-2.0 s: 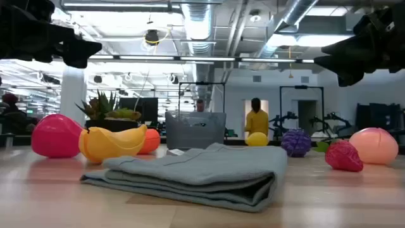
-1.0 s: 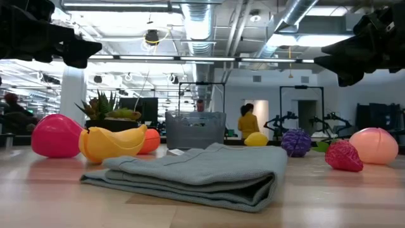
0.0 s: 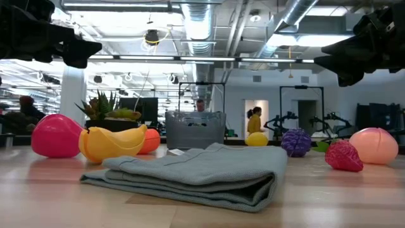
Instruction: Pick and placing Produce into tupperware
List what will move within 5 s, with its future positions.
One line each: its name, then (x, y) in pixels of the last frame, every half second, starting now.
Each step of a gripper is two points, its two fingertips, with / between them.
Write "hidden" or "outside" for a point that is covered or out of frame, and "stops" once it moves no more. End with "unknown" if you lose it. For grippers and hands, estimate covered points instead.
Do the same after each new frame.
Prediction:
robot's left gripper: (101, 49)/(76, 36) (101, 48)/(76, 36) (101, 48)/(76, 34) (103, 33)/outside (107, 34)/(92, 2) (110, 48)/(102, 19) (110, 53)/(104, 23) (109, 50)/(101, 18) (109, 66)/(105, 37) stops
robot's right gripper: (323, 51)/(315, 61) (323, 51)/(315, 62) (323, 51)/(315, 62) (319, 44)/(313, 56) (328, 6)/(318, 25) (329, 2)/(319, 22) (329, 3)/(319, 23) (328, 5)/(319, 25) (326, 14)/(317, 34) stops

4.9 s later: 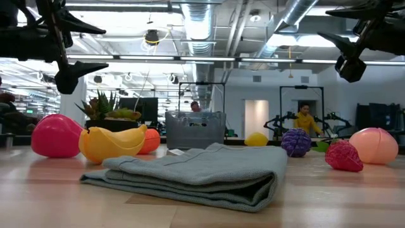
robot's left gripper: (109, 66)/(106, 36) (109, 63)/(105, 31) (109, 34)/(99, 2) (109, 32)/outside (108, 29)/outside (112, 23)/outside (128, 22)/outside (133, 27)/outside (130, 23)/outside (129, 24)/outside (130, 33)/outside
robot's right gripper: (326, 13)/(317, 34) (326, 13)/(317, 33) outside/(321, 19) outside/(321, 18) outside/(322, 16) outside/(321, 18) stops

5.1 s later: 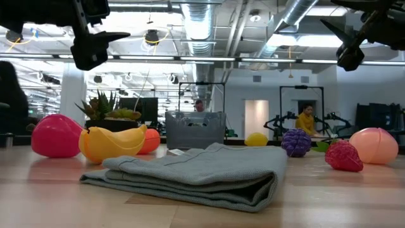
robot's left gripper: (129, 34)/outside (129, 35)/outside (127, 47)/(122, 3) (129, 48)/(124, 5) (117, 59)/(112, 17) (100, 70)/(95, 31) (86, 73)/(77, 50) (74, 87)/(62, 72) (67, 94)/(53, 81) (67, 97)/(53, 82) (75, 100)/(61, 86)

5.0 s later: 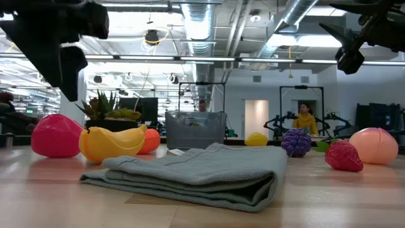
red plastic apple: (58, 136) (58, 136) (58, 136) (56, 136) (57, 136) (57, 136) (58, 136) (58, 136) (70, 120) (84, 102) (101, 86)
robot's left gripper: (75, 101)/(61, 88) (73, 122)/(50, 114) (76, 132)/(52, 129) (78, 136)/(57, 135) (78, 139)/(55, 139) (75, 143)/(51, 144) (74, 143)/(54, 144) (72, 143)/(56, 143) (77, 136)/(60, 134) (90, 117)/(75, 111) (109, 97)/(99, 89)

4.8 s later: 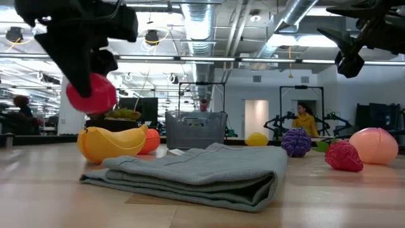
red plastic apple: (91, 93) (113, 78) (138, 62) (154, 61) (169, 62) (179, 64) (184, 69) (190, 84) (190, 91) (194, 103) (197, 115)
robot's left gripper: (102, 104)/(89, 97) (119, 92)/(111, 83) (144, 72)/(141, 63) (156, 68)/(156, 61) (171, 70)/(174, 65) (180, 69)/(185, 65) (182, 73)/(188, 70) (190, 89)/(197, 87) (189, 94)/(195, 93) (193, 111)/(199, 111) (193, 117)/(200, 116)

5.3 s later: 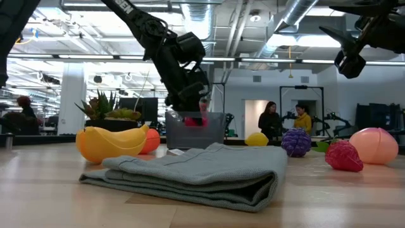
red plastic apple: (196, 120) (201, 124) (201, 127) (203, 132) (206, 134) (210, 135) stops
robot's left gripper: (194, 123)/(201, 123) (198, 127)/(205, 126) (197, 134)/(203, 133) (200, 134)/(206, 132) (201, 134)/(208, 132) (204, 124)/(212, 121) (209, 103)/(214, 97) (204, 88)/(209, 81) (174, 63)/(178, 52) (147, 23)/(153, 9) (135, 30)/(142, 14)
robot's right gripper: (330, 8)/(319, 28) (330, 8)/(319, 28) (329, 9)/(319, 30) (329, 9)/(319, 30) (329, 9)/(319, 30) (329, 9)/(319, 29) (331, 7)/(320, 28) (331, 7)/(320, 28) (329, 14)/(319, 35) (325, 23)/(316, 43) (311, 71)/(310, 81)

